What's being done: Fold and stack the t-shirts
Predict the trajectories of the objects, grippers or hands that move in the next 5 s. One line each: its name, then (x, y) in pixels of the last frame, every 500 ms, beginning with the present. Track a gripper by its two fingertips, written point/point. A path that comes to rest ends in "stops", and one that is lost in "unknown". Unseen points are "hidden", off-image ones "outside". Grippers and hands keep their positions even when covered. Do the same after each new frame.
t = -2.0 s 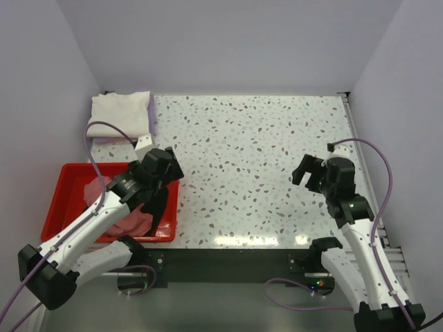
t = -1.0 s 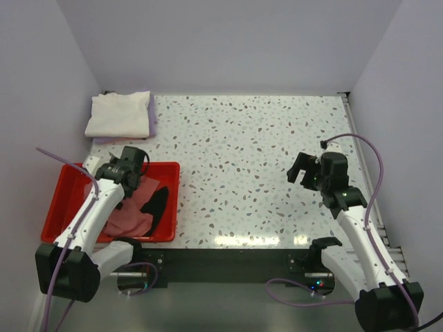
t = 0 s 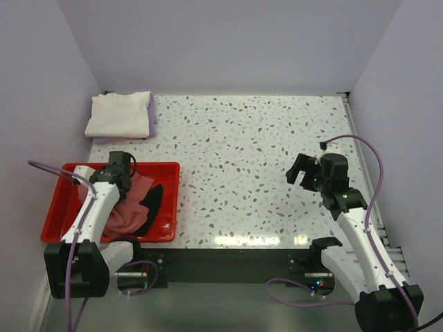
pink t-shirt: (117, 204) (119, 200) (119, 182) (163, 154) (209, 127) (250, 147) (254, 170) (251, 176) stops
robot's left gripper: (111, 197)/(112, 196) (108, 182)/(108, 181) (103, 153)/(103, 152) (139, 112)/(139, 112) (197, 104)/(198, 104) (253, 142)/(253, 142) (252, 158)/(254, 160) (223, 160)/(243, 167) (215, 201)/(234, 207) (220, 205)/(236, 209) (227, 200)/(229, 201)

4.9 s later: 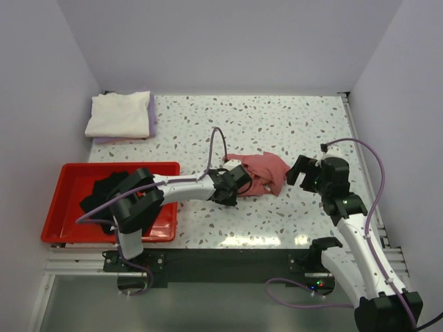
pink t-shirt: (251, 176) (250, 176) (238, 178) (238, 178) (238, 178) (242, 177) (255, 173) (255, 157) (282, 136) (268, 152) (260, 178)
robot's left gripper: (225, 201)/(231, 202) (217, 198)/(217, 198) (197, 185)/(197, 185) (202, 186)/(202, 186) (203, 186)/(203, 185) (200, 183)/(200, 183) (186, 155)/(186, 155) (176, 130)/(176, 130) (138, 91)/(138, 91) (155, 70)/(155, 70) (179, 113)/(201, 111)
robot's right gripper: (287, 173)/(309, 178) (282, 173)/(303, 177) (266, 184)/(286, 184) (254, 185)/(271, 182) (259, 185)/(268, 184) (271, 181)/(271, 181) (307, 157)/(307, 158) (321, 139)/(321, 139) (392, 118)/(392, 118) (387, 106)/(387, 106) (305, 130)/(331, 132)

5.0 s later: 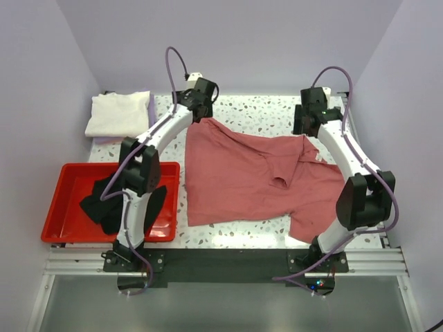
robot's left gripper: (179, 114)/(201, 113) (190, 136)/(214, 134) (198, 176)/(221, 176) (197, 185)/(220, 185) (194, 190)/(216, 191) (190, 194)/(213, 194) (190, 195)/(213, 196) (197, 185)/(220, 185) (203, 182)/(225, 182) stops
robot's right gripper: (304, 131)/(329, 133) (279, 161)/(303, 163) (269, 178)/(290, 179) (280, 177)/(284, 178) (286, 139)/(287, 139) (287, 106)/(290, 105) (281, 101)/(300, 93) (283, 102)/(305, 96) (280, 141)/(294, 136) (293, 140)/(295, 140) (310, 124)/(311, 124)

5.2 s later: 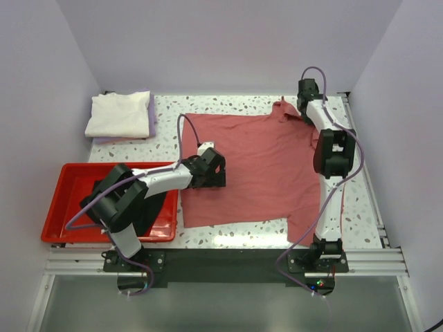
pink t-shirt: (262, 172) (263, 172) (263, 172) (263, 172) (263, 172) (263, 171) (264, 170) (264, 170) (264, 170) (264, 168) (267, 161)
robot's left gripper: (198, 183)/(221, 183) (197, 186)/(219, 186) (204, 179)/(226, 180) (207, 168)/(229, 168) (204, 173)/(226, 173) (204, 173)/(226, 173) (204, 173)/(226, 174) (205, 169)/(227, 172) (201, 149)/(223, 148) (200, 145)/(220, 144) (205, 130)/(225, 128)
robot's right gripper: (317, 124)/(320, 123) (327, 124)/(337, 125) (308, 114)/(330, 117) (271, 118)/(287, 114) (279, 122)/(282, 121) (288, 109)/(289, 109) (306, 98)/(311, 98) (296, 92)/(317, 89) (291, 119)/(314, 122) (301, 145)/(322, 150) (306, 138)/(327, 144)

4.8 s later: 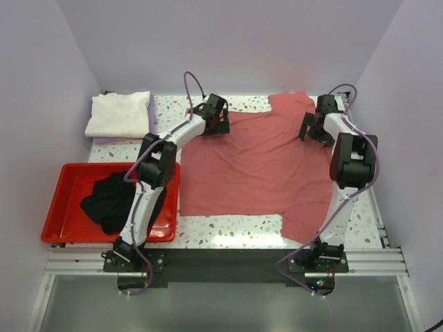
pink t-shirt: (266, 163) (270, 156) (273, 153) stops
robot's left gripper: (204, 134)/(224, 133) (207, 128)/(227, 126) (213, 124)/(232, 122) (209, 125)/(229, 124) (204, 173)/(227, 171) (194, 208)/(216, 201) (191, 203)/(208, 193) (197, 194)/(203, 191) (200, 192)/(200, 192) (197, 196)/(197, 196) (198, 196)/(198, 196)
robot's right gripper: (304, 140)/(325, 145) (309, 132)/(330, 138) (314, 130)/(334, 136) (319, 127)/(339, 135) (317, 153)/(338, 167) (314, 159)/(335, 172) (313, 159)/(334, 172) (313, 159)/(334, 171) (314, 161)/(334, 174) (309, 187)/(328, 203) (304, 211)/(321, 232)

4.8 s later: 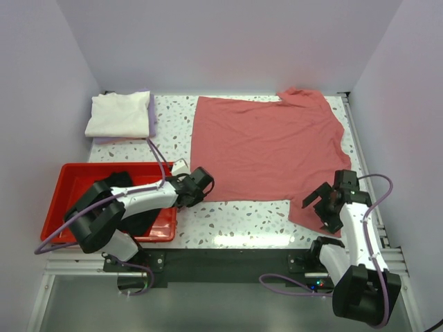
pink t-shirt: (273, 153) (273, 153) (273, 153) (272, 151) (272, 151) (271, 152) (271, 152) (271, 148) (271, 146) stops
robot's left gripper: (198, 197)/(198, 197) (198, 196)/(198, 196) (198, 195)/(198, 195) (197, 196)/(197, 196) (198, 196)/(198, 196) (197, 198)/(197, 198) (194, 196)/(194, 196) (197, 180)/(197, 180) (195, 173)/(195, 173) (198, 165)/(198, 165) (184, 160)/(203, 149)
robot's right gripper: (304, 207)/(321, 227) (303, 218)/(316, 239) (312, 219)/(317, 227) (318, 216)/(319, 217) (335, 197)/(335, 197) (339, 200)/(340, 200) (336, 192)/(336, 193) (329, 176)/(330, 177) (328, 157)/(329, 158) (325, 150)/(325, 151) (317, 134)/(321, 138)

